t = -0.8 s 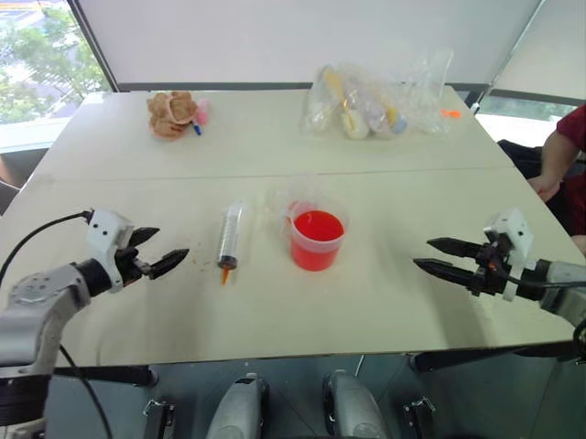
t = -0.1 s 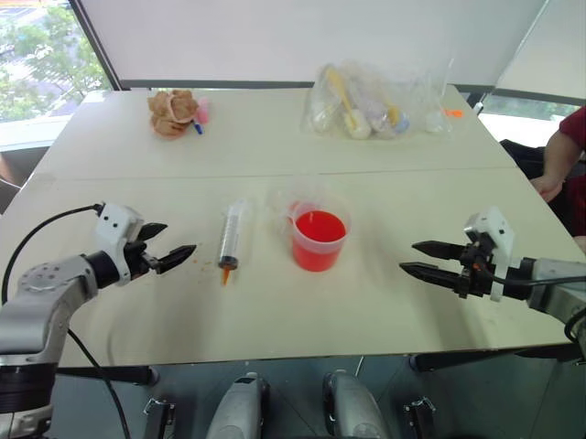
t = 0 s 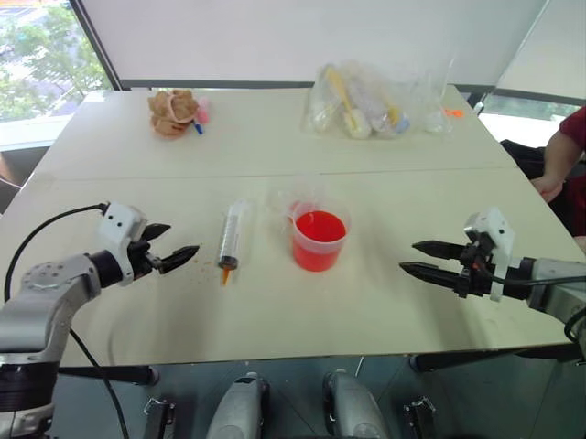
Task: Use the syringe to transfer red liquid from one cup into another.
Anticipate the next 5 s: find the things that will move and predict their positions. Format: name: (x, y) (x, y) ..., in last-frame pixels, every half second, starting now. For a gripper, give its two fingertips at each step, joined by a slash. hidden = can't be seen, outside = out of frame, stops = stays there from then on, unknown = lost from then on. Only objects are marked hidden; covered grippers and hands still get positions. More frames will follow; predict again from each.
clear syringe with orange tip: (231, 241) (231, 241) (231, 241) (233, 239) (259, 130) (318, 103) (353, 157) (348, 179) (348, 176) (348, 172) (350, 171)
left gripper: (201, 246)/(172, 226) (225, 235)/(197, 219) (250, 223)/(223, 211) (255, 230)/(231, 220) (282, 105)/(260, 94) (342, 86)/(316, 69) (378, 155)/(353, 134) (368, 183)/(346, 161) stops
right gripper: (398, 264)/(411, 245) (375, 243)/(387, 217) (353, 222)/(363, 189) (355, 218)/(367, 186) (378, 167)/(397, 136) (413, 101)/(443, 72) (420, 89)/(451, 59) (378, 127)/(401, 97) (371, 122)/(385, 103) (363, 116)/(369, 109) (369, 108)/(383, 90)

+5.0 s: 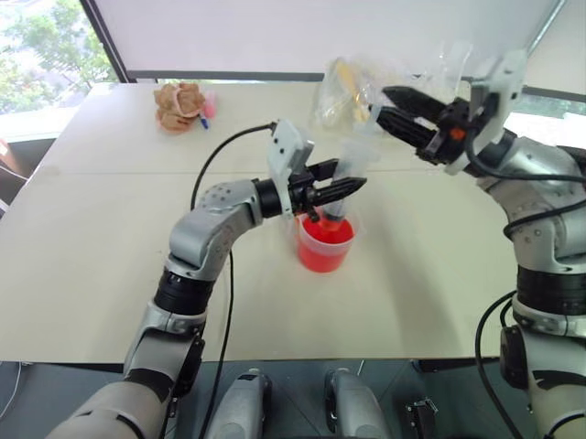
clear syringe with orange tip: (350, 171) (337, 145) (320, 71) (328, 112) (329, 126) (328, 130) (328, 133) (323, 145) (320, 140) (331, 101) (288, 159)
left gripper: (367, 179)/(345, 160) (355, 154)/(332, 136) (340, 62)/(314, 50) (344, 113)/(323, 99) (346, 134)/(325, 115) (346, 137)/(325, 119) (345, 140)/(324, 122) (342, 145)/(321, 128) (337, 137)/(316, 122) (352, 98)/(326, 81) (307, 151)/(285, 138)
right gripper: (369, 108)/(383, 90) (434, 134)/(456, 113) (412, 125)/(439, 102) (362, 83)/(395, 49) (353, 74)/(384, 38) (350, 76)/(370, 51) (347, 77)/(355, 63) (341, 92)/(344, 83) (332, 90)/(341, 80) (397, 86)/(428, 65) (366, 158)/(388, 129)

